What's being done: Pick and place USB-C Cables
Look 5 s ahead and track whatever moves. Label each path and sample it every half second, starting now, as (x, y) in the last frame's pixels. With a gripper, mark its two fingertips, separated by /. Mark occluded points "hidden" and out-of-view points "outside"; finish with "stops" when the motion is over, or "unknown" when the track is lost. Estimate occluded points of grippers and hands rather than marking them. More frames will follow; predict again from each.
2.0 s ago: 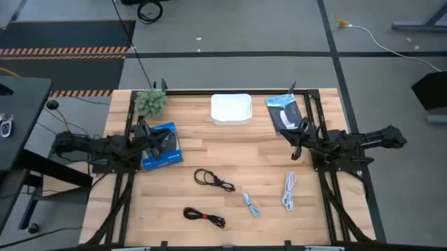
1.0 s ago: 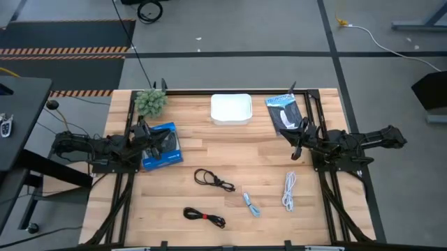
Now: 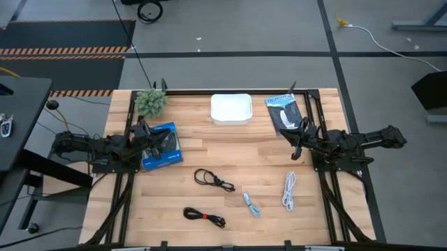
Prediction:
robot's right gripper: (279, 130)/(279, 129) (279, 130)/(279, 129) (279, 130)/(279, 129) (279, 130)/(279, 129) (279, 130)/(280, 129) (285, 120)/(285, 119) (289, 117)/(289, 117) (294, 107)/(294, 107) (286, 108)/(286, 108) (263, 136)/(263, 131) (275, 163)/(271, 149)

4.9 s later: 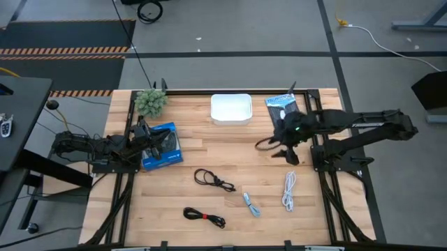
white coiled cable: (288, 191) (288, 191) (288, 191) (288, 191) (286, 191) (278, 188) (265, 178) (240, 155) (227, 114) (221, 90) (228, 102)
robot's right gripper: (272, 158)/(269, 145) (282, 174)/(273, 163) (293, 182)/(283, 174) (296, 180)/(286, 174) (293, 179)/(292, 178) (285, 175)/(285, 174) (273, 165)/(273, 165) (251, 144)/(251, 144) (240, 111)/(240, 111) (232, 97)/(233, 96) (240, 107)/(241, 106)

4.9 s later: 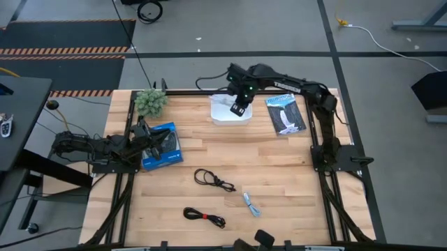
white coiled cable: (228, 101) (231, 103) (230, 106) (230, 108) stops
robot's right gripper: (239, 107)/(240, 106) (245, 108)/(245, 107) (242, 112)/(242, 112) (242, 114)/(243, 114) (243, 114)/(245, 112) (241, 109)/(245, 103) (224, 124)/(225, 117) (216, 145)/(216, 134) (210, 162)/(208, 146) (212, 178)/(209, 162) (230, 179)/(226, 163)

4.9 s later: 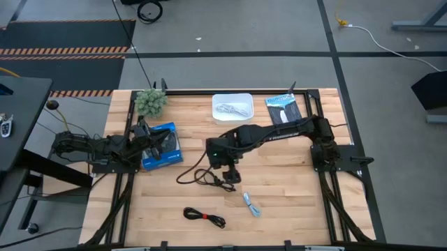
plain black coiled cable: (214, 180) (214, 180) (214, 180) (214, 181) (215, 185) (214, 174) (209, 148) (216, 119) (224, 95) (226, 96) (231, 102)
robot's right gripper: (225, 178)/(221, 162) (239, 182)/(235, 167) (232, 189)/(229, 175) (230, 187)/(229, 181) (231, 184)/(231, 184) (229, 170)/(229, 170) (225, 144)/(225, 144) (234, 121)/(234, 120) (242, 97)/(242, 97) (241, 98)/(241, 98) (248, 106)/(248, 106)

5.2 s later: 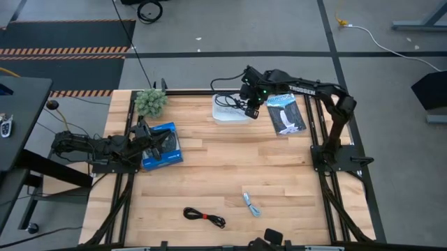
robot's right gripper: (248, 108)/(248, 107) (246, 112)/(246, 112) (245, 115)/(246, 114) (244, 114)/(246, 109) (237, 119)/(239, 112) (242, 142)/(243, 135) (246, 135)/(246, 126) (253, 136)/(251, 126) (249, 171)/(245, 162) (252, 190)/(246, 183) (249, 194)/(243, 189)

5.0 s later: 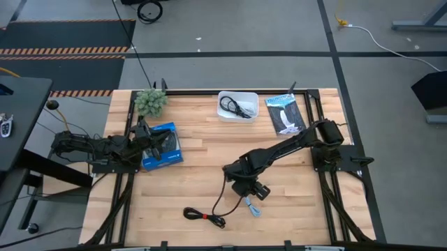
light blue coiled cable: (251, 205) (251, 205) (250, 206) (251, 200) (247, 178) (233, 139) (232, 105) (230, 91) (232, 97) (234, 103) (235, 105)
robot's right gripper: (249, 194)/(243, 189) (249, 196)/(245, 193) (245, 195)/(245, 195) (248, 189)/(248, 189) (246, 166)/(246, 166) (238, 126)/(238, 126) (240, 93)/(240, 93) (239, 80)/(239, 80) (236, 91)/(236, 91) (244, 101)/(244, 101) (247, 104)/(247, 104)

